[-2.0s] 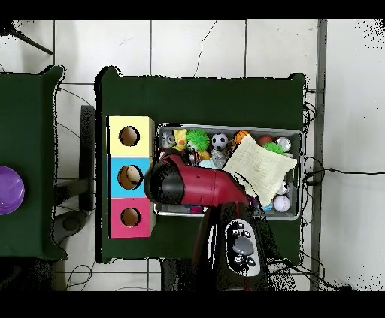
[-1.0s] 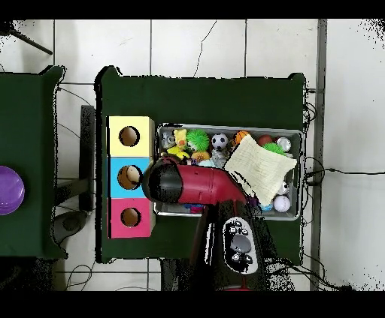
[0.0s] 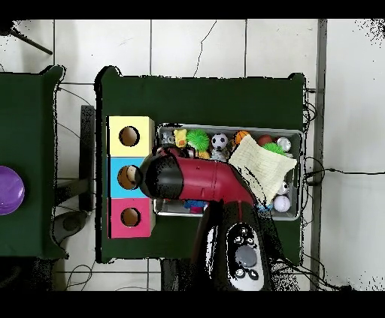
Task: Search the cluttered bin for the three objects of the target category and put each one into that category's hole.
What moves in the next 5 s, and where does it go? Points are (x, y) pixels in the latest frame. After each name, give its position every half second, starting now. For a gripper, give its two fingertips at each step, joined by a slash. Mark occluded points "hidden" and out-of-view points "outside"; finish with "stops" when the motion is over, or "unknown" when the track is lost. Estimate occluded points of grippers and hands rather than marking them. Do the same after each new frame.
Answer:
gripper: (172, 146)/(186, 146) (174, 129)/(187, 130) (175, 112)/(188, 112) (174, 114)/(186, 115) (170, 119)/(182, 119) (170, 123)/(182, 123) (170, 123)/(181, 123) (170, 123)/(181, 123) (171, 129)/(182, 129) (170, 137)/(182, 137) (168, 143)/(179, 143)

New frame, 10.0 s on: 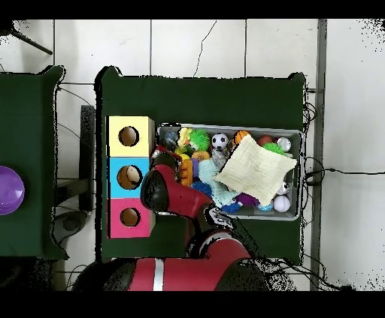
gray and blue plush toy: (171, 140) (171, 140) (171, 141) (168, 147) (166, 150) (173, 146) (172, 143) (172, 143) hidden (173, 143) (173, 143)
yellow plush toy: (185, 137) (185, 137) (185, 137) (179, 140) stops
gripper: (168, 140)/(175, 143) (169, 141)/(174, 143) (172, 141)/(173, 141) (168, 147)/(168, 147) (166, 152)/(166, 152) (158, 157)/(158, 157) (155, 164)/(155, 164) (165, 144)/(165, 144) (178, 125)/(178, 125) (177, 132)/(177, 132) (172, 136)/(175, 137)

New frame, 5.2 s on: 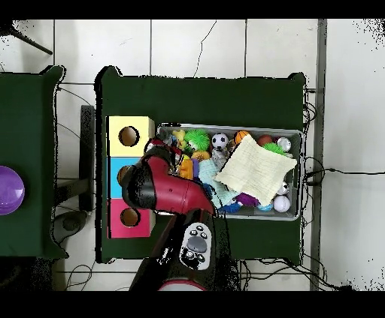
gripper: (166, 133)/(178, 138) (164, 128)/(176, 132) (173, 125)/(184, 130) (184, 127)/(195, 132) (175, 129)/(187, 133) (164, 126)/(175, 130) (164, 128)/(175, 131) (164, 133)/(176, 136) (166, 137)/(177, 140) (169, 147)/(180, 150) (170, 148)/(180, 150)

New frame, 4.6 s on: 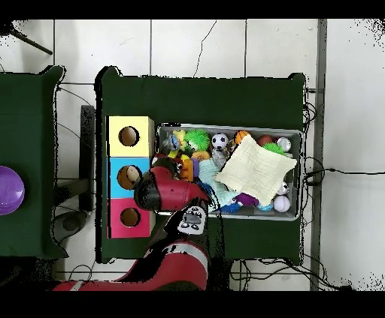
gripper: (169, 146)/(180, 149) (169, 148)/(180, 150) (169, 145)/(180, 148) (167, 143)/(178, 146) (166, 141)/(177, 145) (166, 145)/(177, 148) (170, 145)/(181, 148) (175, 144)/(186, 147) (176, 140)/(187, 144) (172, 136)/(183, 139) (172, 134)/(183, 138)

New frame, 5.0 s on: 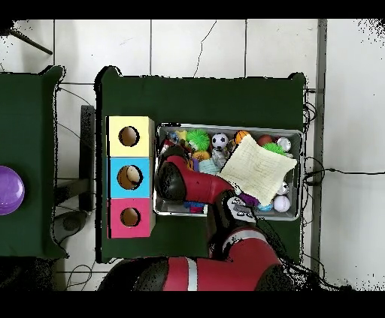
gripper: (172, 135)/(183, 138) (175, 135)/(182, 138) (175, 136)/(180, 138) (169, 140)/(173, 141) (158, 144)/(158, 144) (158, 146)/(158, 146) (159, 146)/(159, 146) (170, 141)/(170, 141) (173, 141)/(185, 143) (174, 142)/(186, 144) (177, 144)/(188, 147)

